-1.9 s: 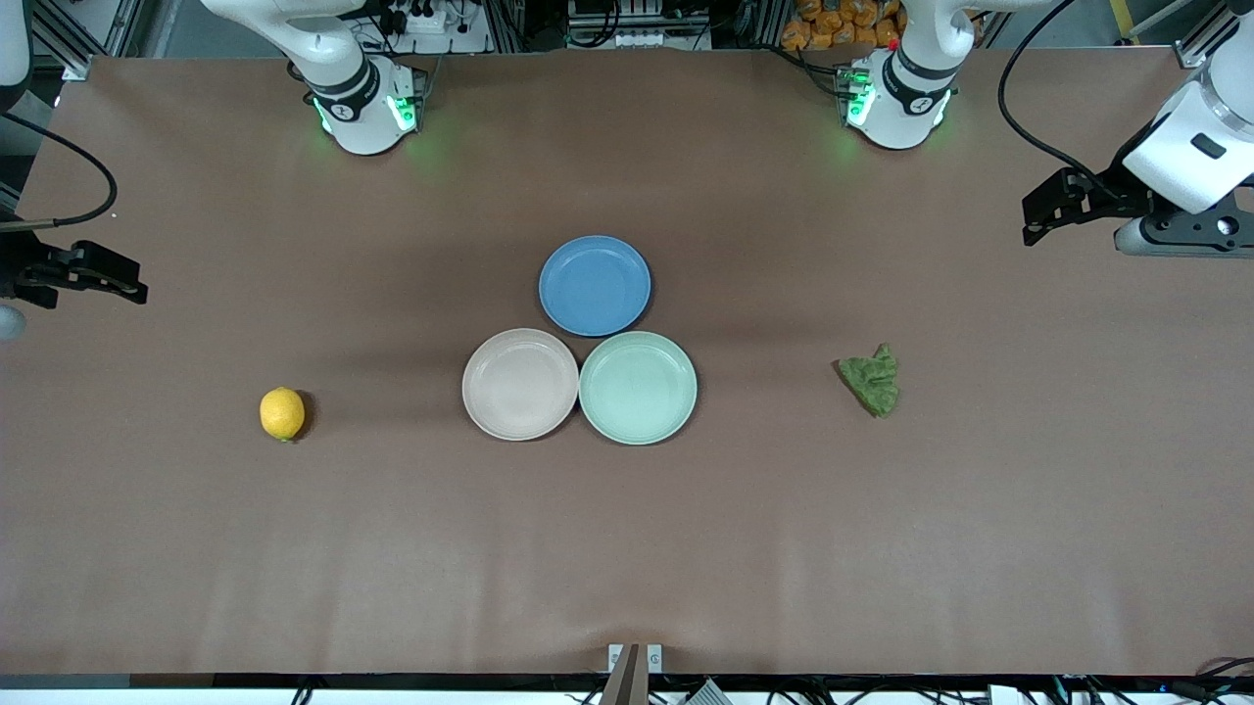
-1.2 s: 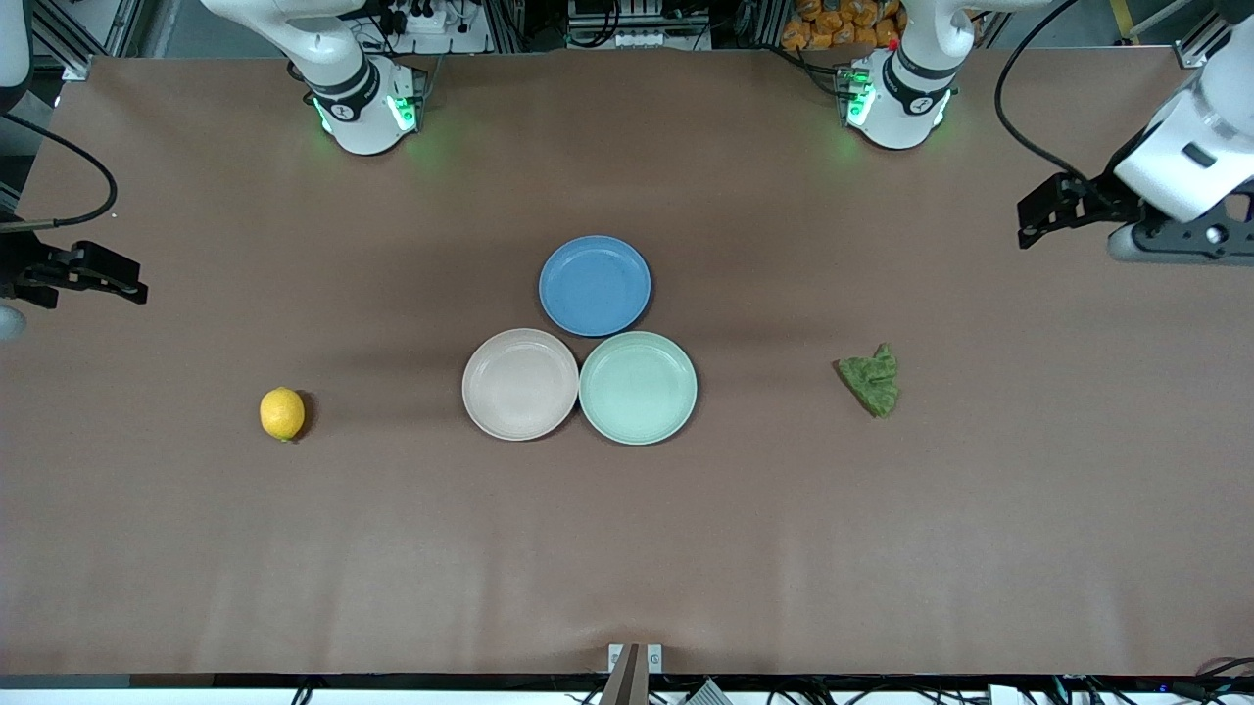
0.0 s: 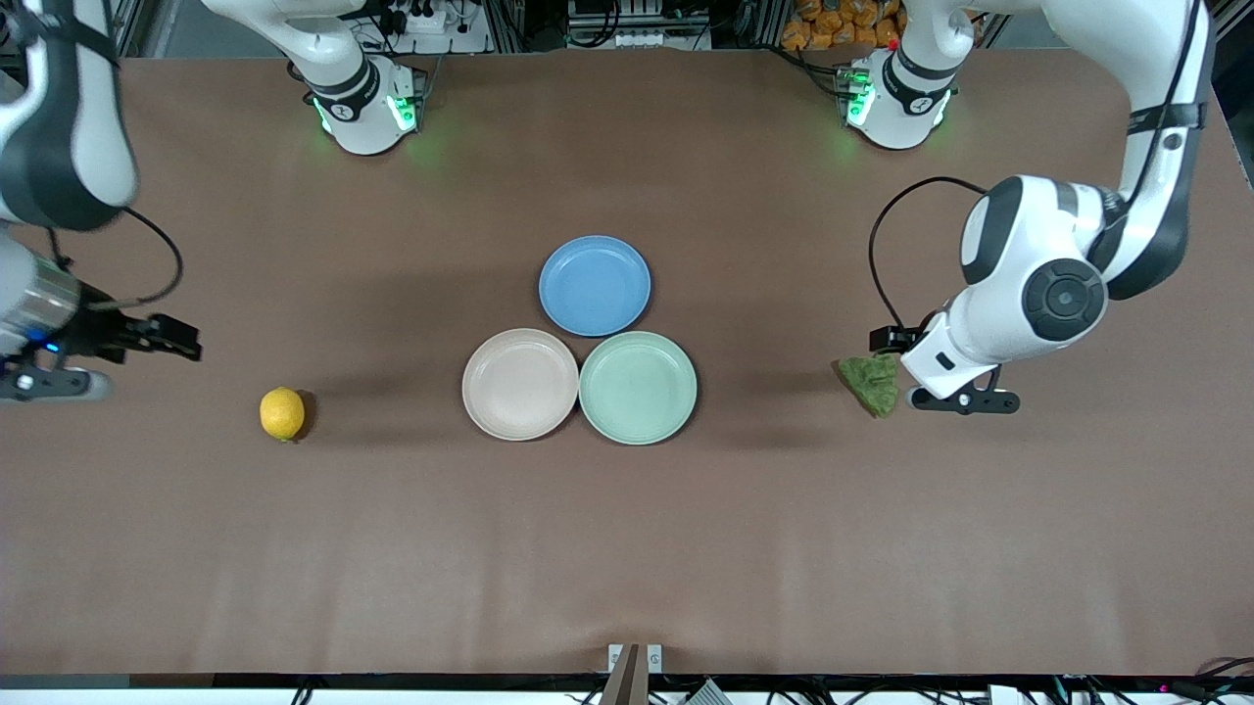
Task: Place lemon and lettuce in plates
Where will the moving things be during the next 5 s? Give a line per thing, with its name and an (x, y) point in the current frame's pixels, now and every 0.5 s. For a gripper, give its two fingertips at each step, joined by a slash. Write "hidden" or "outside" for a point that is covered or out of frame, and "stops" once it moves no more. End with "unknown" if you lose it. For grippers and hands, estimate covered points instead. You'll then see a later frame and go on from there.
yellow lemon: (282, 413) (282, 413) (282, 413) (282, 413) (281, 415) (280, 420) (299, 422) (347, 417) (409, 403) (458, 390) (500, 383)
green lettuce leaf: (870, 380) (870, 380) (872, 381) (874, 383) (876, 384) hidden (876, 384) (876, 384) hidden hidden (764, 407)
robot's left gripper: (882, 349)/(944, 351) (875, 352)/(932, 352) (870, 359)/(926, 356) (857, 374)/(910, 371) (843, 382)/(895, 378) (840, 382)/(891, 378) (838, 380)/(888, 376) (848, 384)/(874, 382) (856, 391)/(859, 391) (831, 417)/(834, 416) (764, 409)/(767, 409)
robot's right gripper: (126, 356)/(196, 354) (185, 388)/(245, 387) (220, 403)/(275, 403) (246, 407)/(297, 407) (262, 411)/(302, 411) (265, 411)/(301, 411) (284, 419)/(321, 416) (329, 415)/(367, 406) (392, 401)/(429, 390) (438, 385)/(476, 375) (487, 379)/(524, 369)

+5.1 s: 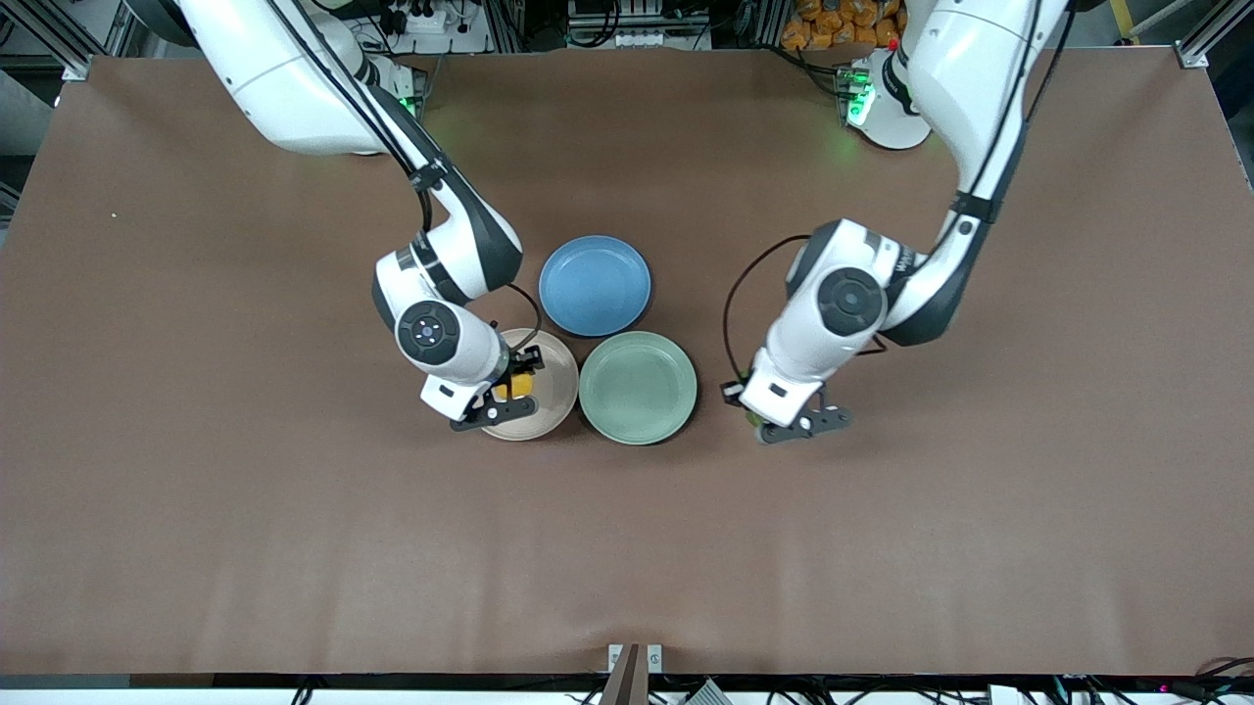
green lettuce leaf: (764, 407) (706, 407) (649, 406) (621, 405) stops
robot's left gripper: (745, 404)/(748, 404) (674, 388)/(677, 388) (626, 379)/(652, 371) (644, 404)/(693, 386) (721, 431)/(772, 411) (775, 441)/(828, 418) (863, 415)/(922, 395) (927, 367)/(995, 361) (984, 311)/(1059, 309) (1002, 254)/(1083, 258) (1005, 221)/(1090, 228)
robot's right gripper: (494, 378)/(530, 368) (496, 383)/(531, 374) (481, 392)/(531, 381) (441, 406)/(494, 398) (356, 418)/(413, 418) (260, 416)/(317, 425) (180, 401)/(245, 411) (128, 349)/(201, 360) (98, 306)/(177, 314) (68, 292)/(150, 297) (52, 284)/(135, 289)

